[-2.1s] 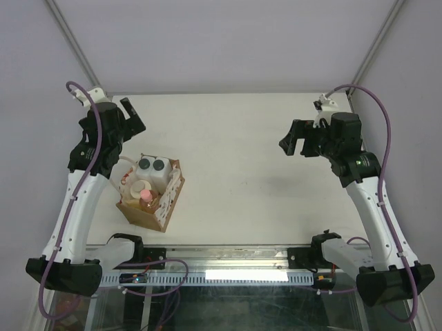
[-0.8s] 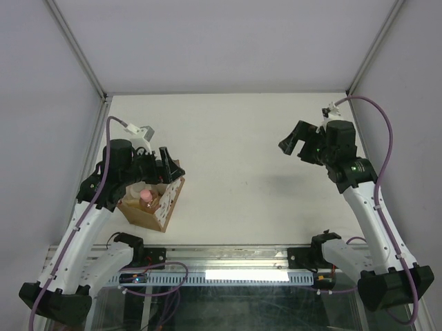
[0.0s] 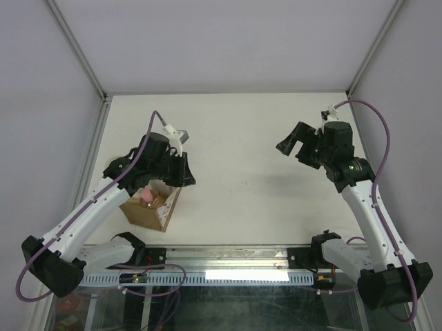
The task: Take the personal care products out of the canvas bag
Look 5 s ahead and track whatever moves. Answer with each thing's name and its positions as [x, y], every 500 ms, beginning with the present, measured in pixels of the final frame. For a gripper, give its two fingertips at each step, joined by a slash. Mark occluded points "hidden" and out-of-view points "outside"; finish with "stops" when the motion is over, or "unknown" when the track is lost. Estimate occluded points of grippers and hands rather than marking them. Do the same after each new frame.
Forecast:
brown canvas bag: [151, 192] [173, 190] [204, 184] [212, 182] stops
orange bottle with pink cap: [150, 202] [175, 197] [211, 190] [223, 185] [223, 185] [223, 185] [223, 185] [223, 185] [223, 185] [224, 185] [229, 169]
round cream bottle: [142, 191] hidden [195, 189] [205, 186] stops
beige tube: hidden hidden [197, 201] [209, 198] stops
white bottle with dark cap: [161, 175] hidden [205, 167] [213, 165] [213, 165] [213, 165] [213, 165] hidden hidden hidden [213, 165]
robot's left gripper: [194, 181]/[195, 181] [222, 179]/[223, 179] [252, 158]/[254, 159] [248, 145]/[263, 151] [201, 138]/[226, 145] [165, 169]/[191, 164] [170, 170]/[195, 163] [171, 150]/[199, 146] [165, 154]/[192, 148] [162, 158]/[188, 150] [167, 154]/[193, 147]
robot's right gripper: [278, 146]/[297, 155] [278, 151]/[299, 159] [281, 152]/[303, 160] [277, 146]/[297, 155] [252, 153]/[271, 157] [213, 166]/[236, 161] [217, 179]/[237, 173] [215, 185]/[230, 180] [216, 190]/[233, 184] [217, 188]/[231, 183] [224, 165]/[239, 164]

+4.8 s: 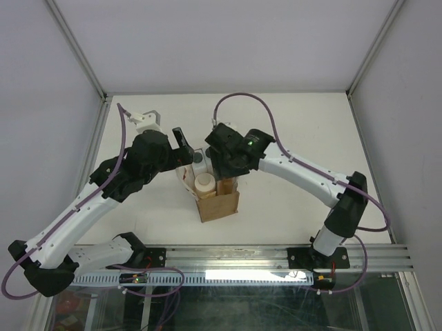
orange bottle with pink cap: [226, 180] [234, 148] [263, 108] [274, 128] [278, 139] [275, 131] [272, 124] [269, 119] stops
robot's left gripper: [166, 157]/[192, 150] [166, 139]/[194, 134] [171, 122]/[200, 120] [169, 131]/[198, 129] [165, 127]/[193, 126] [161, 124]/[189, 124] [161, 124]/[190, 123] [167, 134]/[194, 131] [168, 168]/[191, 160] [166, 179]/[189, 170] [161, 184]/[183, 177]
robot's right gripper: [219, 177]/[234, 173] [235, 134]/[248, 139] [271, 94]/[278, 105] [290, 118]/[299, 127] [273, 125]/[286, 127] [264, 115]/[276, 113] [261, 110]/[278, 107] [264, 144]/[285, 142] [251, 175]/[271, 173] [202, 176]/[221, 170] [200, 176]/[220, 171]

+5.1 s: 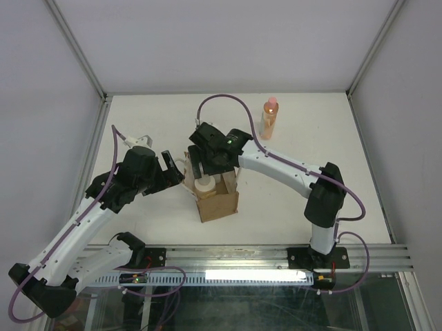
round cream bottle: [205, 186] [205, 186] [205, 186] [205, 185] [208, 177] [215, 163] [257, 138] [277, 136] [276, 145] [271, 141] [270, 139]
robot's left gripper: [161, 184]/[182, 176] [160, 185]/[181, 177] [157, 184]/[179, 176] [157, 183]/[179, 174] [157, 183]/[179, 174] [157, 182]/[179, 173] [155, 164]/[180, 156] [159, 132]/[186, 128] [158, 127]/[187, 125] [156, 126]/[184, 124] [160, 128]/[188, 125]
robot's right gripper: [199, 176]/[219, 171] [196, 183]/[216, 177] [198, 191]/[217, 184] [199, 191]/[216, 184] [196, 178]/[214, 173] [209, 154]/[226, 159] [254, 118]/[266, 129] [278, 136]/[294, 144] [271, 141]/[288, 143] [263, 138]/[280, 138] [261, 133]/[284, 133]

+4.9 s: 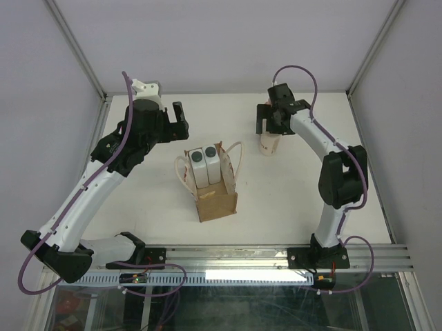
beige tube: [209, 198] [209, 198] [209, 198] [209, 198] [209, 198] [209, 198] [208, 198] [205, 195] [208, 172] [217, 145] [277, 128]
robot's left gripper: [159, 127]/[187, 125] [168, 143]/[193, 138] [171, 174]/[192, 164] [171, 187]/[191, 175] [173, 192]/[192, 181] [169, 196]/[189, 185] [163, 197]/[183, 186] [162, 197]/[183, 185] [166, 192]/[187, 181] [164, 184]/[187, 174] [162, 168]/[186, 158]
robot's right gripper: [261, 132]/[282, 133] [271, 173]/[294, 176] [247, 162]/[260, 161] [206, 180]/[217, 174] [217, 188]/[224, 175] [219, 200]/[222, 185] [209, 203]/[210, 190] [207, 194]/[207, 194] [209, 173]/[209, 172] [224, 149]/[224, 149] [281, 133]/[281, 133]

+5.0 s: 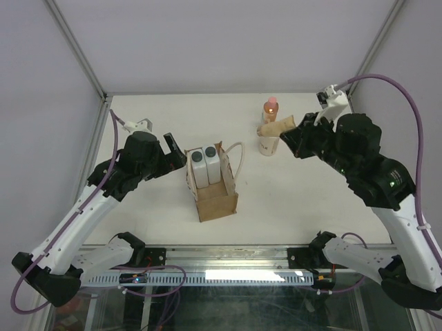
beige tube: [277, 128] [274, 141] [271, 152] stops
robot's left gripper: [162, 168]/[186, 158] [164, 154]/[189, 147] [163, 151]/[189, 145] [163, 151]/[189, 145] [159, 152]/[185, 145] [161, 164]/[185, 156] [161, 170]/[184, 161] [154, 160]/[179, 152] stops
robot's right gripper: [282, 133]/[282, 133] [277, 161]/[278, 161] [274, 156]/[274, 156] [272, 156]/[273, 156] [265, 153]/[279, 152] [271, 156]/[287, 155] [224, 153]/[240, 147] [204, 155]/[218, 148] [207, 157]/[221, 150] [208, 159]/[221, 154] [207, 161]/[218, 157]

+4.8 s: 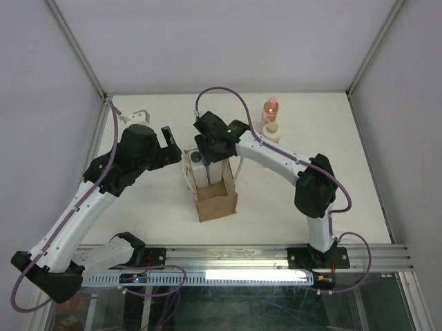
white bottle with dark cap: [214, 165] [218, 165] [220, 150] [248, 140] [288, 158] [282, 173] [276, 172] stops
robot's left gripper: [154, 159]/[180, 151] [153, 159]/[179, 151] [157, 160]/[183, 152] [162, 165]/[186, 158] [167, 164]/[191, 157] [167, 163]/[192, 156] [166, 159]/[190, 153] [164, 159]/[189, 152] [165, 164]/[190, 156] [164, 167]/[187, 160] [153, 158]/[179, 152]
robot's right gripper: [208, 162]/[220, 157] [208, 161]/[219, 157] [219, 140]/[230, 141] [249, 130]/[259, 132] [296, 152]/[309, 153] [280, 169]/[292, 169] [271, 165]/[283, 164] [266, 160]/[285, 159] [272, 154]/[294, 155] [252, 135]/[274, 134] [196, 153]/[213, 147]

